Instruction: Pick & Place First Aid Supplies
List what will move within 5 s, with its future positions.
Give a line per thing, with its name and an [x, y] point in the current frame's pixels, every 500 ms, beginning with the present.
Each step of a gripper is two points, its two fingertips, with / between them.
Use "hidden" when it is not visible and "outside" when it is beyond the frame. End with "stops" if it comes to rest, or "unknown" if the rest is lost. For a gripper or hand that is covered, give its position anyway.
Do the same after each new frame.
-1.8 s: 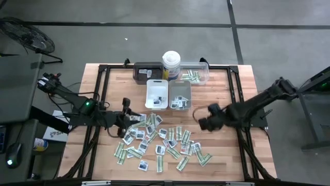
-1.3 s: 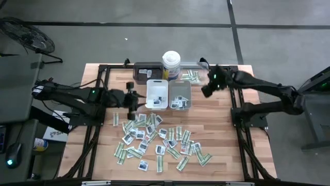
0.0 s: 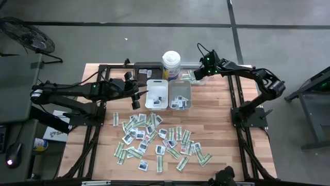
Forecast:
robot's left gripper: [147, 85]/[148, 90] [144, 86]/[145, 91] [137, 93]/[137, 98] [133, 103]/[132, 108] [131, 110]/[130, 116] [130, 113]/[129, 118] stops
robot's right gripper: [199, 73]/[200, 72] [199, 74]/[202, 72] [201, 85]/[204, 83] [206, 116]/[209, 114] [204, 139]/[207, 137] [199, 154]/[202, 151] [198, 154]/[201, 152] [198, 154]/[201, 151] [199, 154]/[201, 151] [201, 152]/[201, 152] [202, 149]/[202, 149]

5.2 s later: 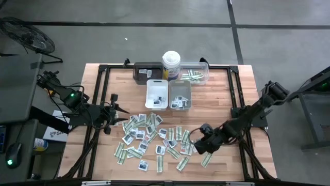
green wrapped bandage: hidden [199, 111] [199, 81] [195, 78] [192, 75] stops
robot's left gripper: [129, 113]/[128, 118] [130, 110]/[129, 116] [129, 101]/[130, 107] [123, 88]/[126, 93] [120, 85]/[123, 90] [120, 84]/[122, 89] [120, 87]/[122, 92] [117, 91]/[118, 96] [116, 96]/[116, 102] [116, 100]/[115, 106] [116, 101]/[115, 107]
robot's right gripper: [201, 143]/[201, 143] [198, 111]/[198, 111] [201, 81]/[201, 81] [193, 68]/[193, 68] [188, 69]/[188, 69] [188, 71]/[188, 70] [188, 70]/[192, 68] [199, 72]/[204, 71] [208, 98]/[212, 96] [211, 129]/[215, 127] [209, 150]/[213, 145]

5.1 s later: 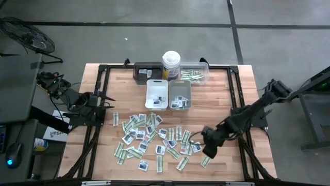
green wrapped bandage: [206, 160] [206, 160] [206, 160] hidden hidden hidden hidden [205, 99] [195, 74] [190, 73] [188, 73]
robot's left gripper: [116, 101]/[115, 107] [116, 101]/[115, 107] [116, 101]/[115, 107] [116, 101]/[115, 107] [116, 102]/[115, 107] [116, 102]/[115, 108] [116, 102]/[115, 107] [116, 96]/[116, 102] [115, 89]/[116, 95] stops
robot's right gripper: [209, 152]/[213, 147] [210, 158]/[214, 152] [208, 159]/[212, 153] [207, 158]/[211, 152] [210, 154]/[211, 152] [211, 152]/[211, 152] [211, 137]/[211, 137] [208, 97]/[208, 97] [201, 70]/[201, 70] [197, 69]/[197, 69] [196, 70]/[198, 69]

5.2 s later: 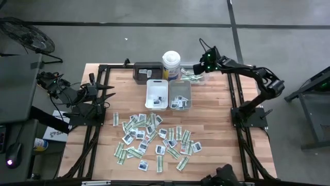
square white wipe packet: [196, 147] [196, 147] [196, 147] [196, 147] hidden hidden hidden hidden hidden [194, 139] hidden
robot's left gripper: [115, 87]/[116, 93] [115, 88]/[116, 93] [116, 93]/[116, 99] [117, 101]/[116, 106] stops
robot's right gripper: [195, 69]/[199, 68] [199, 71]/[202, 70] [201, 102]/[204, 99] [202, 126]/[203, 123] [200, 150]/[199, 145] [201, 150]/[199, 144] [202, 152]/[198, 143] [201, 150]/[199, 143] [199, 146]/[199, 145] [198, 139]/[198, 139] [192, 117]/[192, 117]

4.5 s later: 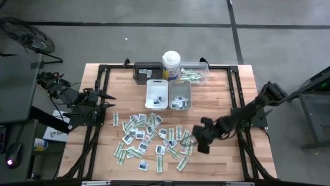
square white wipe packet: [194, 139] hidden [189, 100] [183, 94] [179, 93] [179, 98] stops
robot's left gripper: [117, 99]/[116, 105] [117, 100]/[116, 106] [117, 99]/[116, 105] [117, 94]/[117, 100] [116, 91]/[117, 96] [117, 92]/[117, 98] [117, 94]/[117, 100] [117, 98]/[117, 104] [117, 102]/[116, 107] stops
robot's right gripper: [197, 138]/[197, 137] [192, 117]/[192, 117] [189, 104]/[189, 104] [182, 97]/[182, 97] [180, 95]/[180, 95] [181, 99]/[183, 96] [188, 106]/[190, 103] [190, 129]/[191, 124] [189, 147]/[190, 142] stops

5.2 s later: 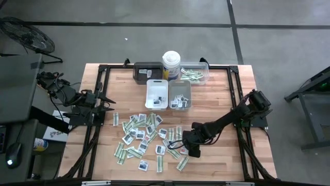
green wrapped bandage: hidden hidden hidden hidden [191, 103] hidden hidden hidden [191, 75] stops
robot's left gripper: [117, 104]/[115, 109] [116, 104]/[115, 109] [116, 104]/[115, 110] [117, 103]/[115, 109] [117, 101]/[116, 107] [117, 96]/[117, 102] [117, 94]/[117, 100] [117, 94]/[117, 99] [117, 93]/[117, 99] [117, 94]/[117, 99] [117, 98]/[117, 103]
robot's right gripper: [190, 145]/[191, 140] [191, 143]/[191, 141] [192, 145]/[192, 144] [192, 134]/[192, 134] [193, 100]/[193, 100] [196, 77]/[196, 77] [197, 72]/[197, 72] [197, 74]/[198, 74] [194, 75]/[197, 74] [192, 82]/[195, 81] [188, 106]/[189, 104]

